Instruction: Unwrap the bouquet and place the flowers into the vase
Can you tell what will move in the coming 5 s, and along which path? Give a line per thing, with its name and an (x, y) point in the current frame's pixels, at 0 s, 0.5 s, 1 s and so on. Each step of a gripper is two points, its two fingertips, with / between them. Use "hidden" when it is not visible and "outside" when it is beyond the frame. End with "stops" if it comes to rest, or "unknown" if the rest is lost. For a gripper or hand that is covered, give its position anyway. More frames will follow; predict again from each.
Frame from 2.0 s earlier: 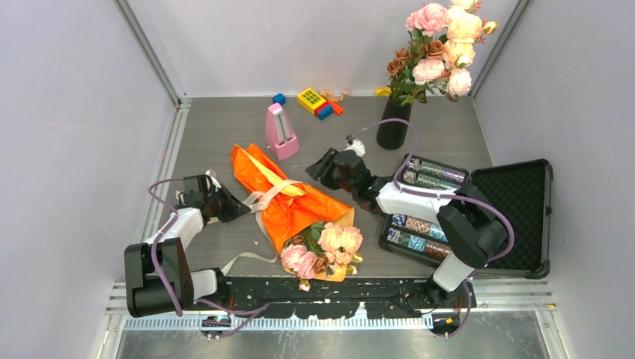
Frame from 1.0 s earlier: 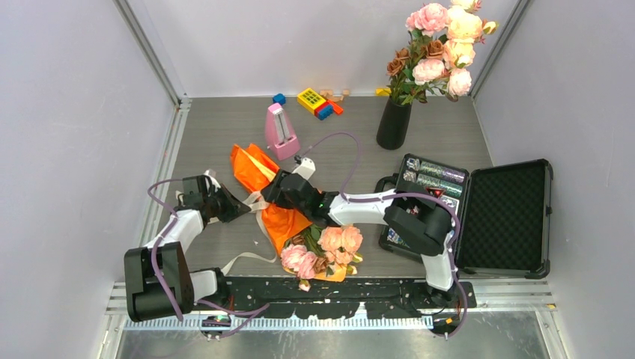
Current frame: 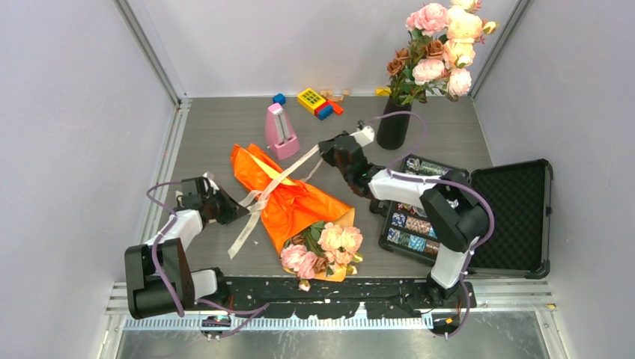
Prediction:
cream ribbon: (269, 192) (266, 197) (264, 198) (264, 198) (265, 197) (273, 193) (292, 190) stops
robot's left gripper: (247, 211)/(247, 210) (234, 211)/(244, 202) (224, 180)/(239, 170) (216, 194)/(234, 186) (213, 196)/(231, 187) (226, 197)/(239, 192) (255, 207)/(269, 203) (260, 204)/(274, 203) (263, 200)/(265, 200) (243, 205)/(244, 204) (225, 216)/(246, 203)
robot's right gripper: (320, 144)/(320, 145) (333, 149)/(344, 157) (298, 171)/(311, 176) (265, 200)/(275, 204) (270, 184)/(277, 187) (290, 163)/(290, 163) (348, 144)/(348, 144) (368, 152)/(368, 152) (368, 142)/(368, 142) (370, 138)/(374, 137) (360, 146)/(384, 141)

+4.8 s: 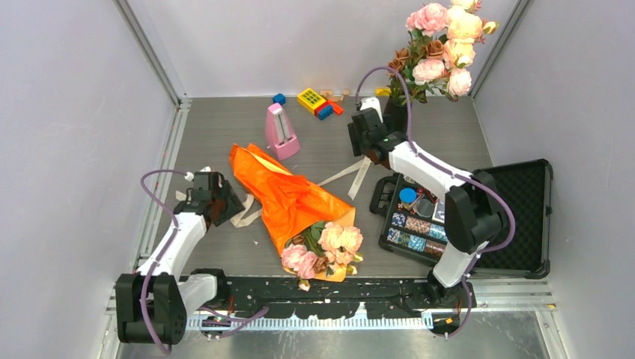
orange wrapping paper: (293, 206) (293, 206) (293, 206) (292, 206) (291, 201) (291, 199) (291, 199) (291, 199) (291, 199) (290, 199) (273, 200)
peach flower stem: (315, 221) (315, 221) (315, 221) (314, 220) (313, 212) stops
robot's left gripper: (230, 216)/(243, 207) (231, 205)/(255, 192) (258, 223)/(275, 211) (270, 220)/(276, 215) (272, 209)/(277, 206) (257, 183)/(275, 175) (279, 182)/(298, 170) (286, 170)/(302, 155) (291, 165)/(292, 164) (258, 185)/(258, 185) (223, 213)/(223, 212)
robot's right gripper: (363, 146)/(385, 141) (342, 171)/(364, 165) (332, 201)/(349, 198) (333, 203)/(338, 203) (328, 189)/(328, 189) (332, 177)/(345, 174) (338, 177)/(353, 173) (337, 177)/(352, 173) (337, 176)/(351, 173) (313, 194)/(324, 188) (268, 212)/(276, 207)

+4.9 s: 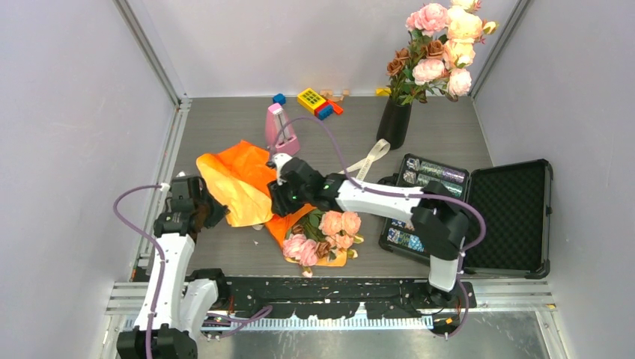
orange wrapping paper: (274, 199) (270, 202) (266, 204) (260, 207) (259, 209) (258, 210) (257, 210) (257, 210) (257, 209) (259, 205) (262, 200)
robot's left gripper: (226, 210)/(227, 210) (207, 223)/(208, 222) (190, 221)/(193, 217) (168, 198)/(191, 173) (216, 203)/(231, 179) (219, 220)/(232, 196) (214, 223)/(228, 199) stops
robot's right gripper: (274, 210)/(282, 205) (264, 211)/(274, 205) (260, 213)/(269, 208) (254, 242)/(262, 236) (253, 241)/(260, 236) (253, 243)/(263, 233) (265, 236)/(275, 219) (267, 245)/(272, 223) (271, 225)/(272, 222) (266, 210)/(266, 210) (302, 158)/(302, 158)

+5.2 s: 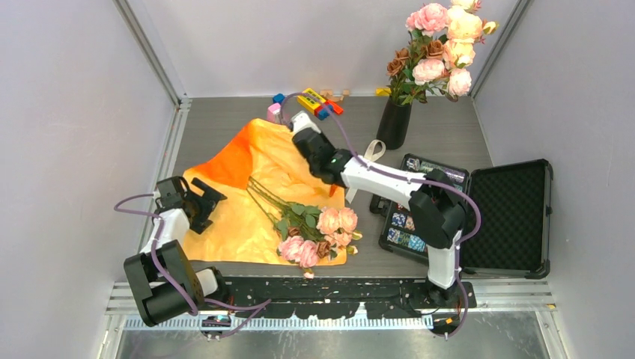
orange wrapping paper: (263, 198) (269, 196) (270, 198) (263, 204) (257, 210) (261, 210) stops
peach flower stem: (313, 211) (316, 213) (316, 213) (309, 218) (303, 225) stops
bunch of pink and brown flowers: (299, 231) (301, 231) (300, 231) (293, 236) (286, 244) (285, 247) (287, 245) stops
robot's left gripper: (210, 221)/(224, 197) (216, 209)/(233, 188) (235, 220)/(253, 200) (225, 225)/(240, 202) (218, 233)/(230, 208) (218, 233)/(230, 208) (219, 233)/(230, 208) (215, 213)/(230, 191) (221, 196)/(242, 178) (235, 203)/(252, 187) (238, 200)/(248, 191)
robot's right gripper: (325, 145)/(325, 145) (342, 142)/(342, 142) (342, 147)/(342, 147) (339, 154)/(339, 154) (331, 158)/(331, 158) (338, 151)/(338, 151) (336, 145)/(336, 145) (329, 145)/(340, 139) (330, 125)/(351, 117) (349, 137)/(372, 131) (369, 140)/(392, 136)

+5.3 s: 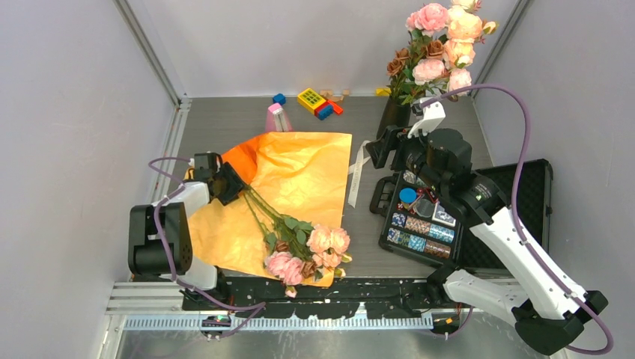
robot's left gripper: (238, 196)/(248, 187) (241, 189)/(245, 186) (241, 188)/(244, 185) (241, 180)/(241, 180) (231, 148)/(232, 147) (223, 145)/(223, 144) (219, 143)/(220, 142) (204, 144)/(217, 129) (218, 134)/(232, 122) (244, 146)/(252, 139) (246, 149)/(254, 142)
robot's right gripper: (368, 144)/(392, 141) (367, 145)/(391, 142) (366, 147)/(389, 143) (365, 148)/(388, 144) (368, 151)/(391, 147) (371, 152)/(395, 150) (368, 151)/(391, 149) (367, 152)/(390, 150) (368, 158)/(391, 158) (362, 163)/(383, 163) (356, 166)/(376, 166)

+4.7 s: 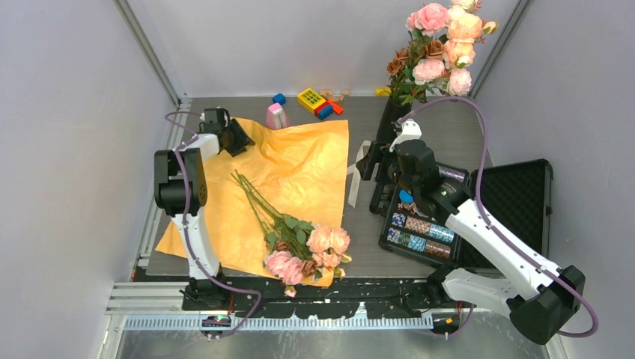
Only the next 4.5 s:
peach flower stem: (306, 225) (306, 225) (306, 225) (306, 225) (306, 225) (306, 225) (307, 222) (331, 214) (359, 213) (375, 230)
robot's left gripper: (247, 149)/(254, 143) (239, 146)/(254, 135) (244, 142)/(264, 134) (243, 162)/(266, 159) (238, 161)/(262, 158) (238, 161)/(262, 158) (233, 160)/(257, 157) (242, 161)/(266, 161) (282, 179)/(300, 197) (296, 195)/(308, 223)
robot's right gripper: (358, 164)/(379, 164) (355, 168)/(375, 168) (334, 194)/(351, 190) (293, 224)/(304, 214) (280, 216)/(288, 210) (281, 217)/(286, 213) (283, 214)/(283, 214) (298, 198)/(298, 198) (333, 193)/(334, 193) (331, 217)/(331, 217)

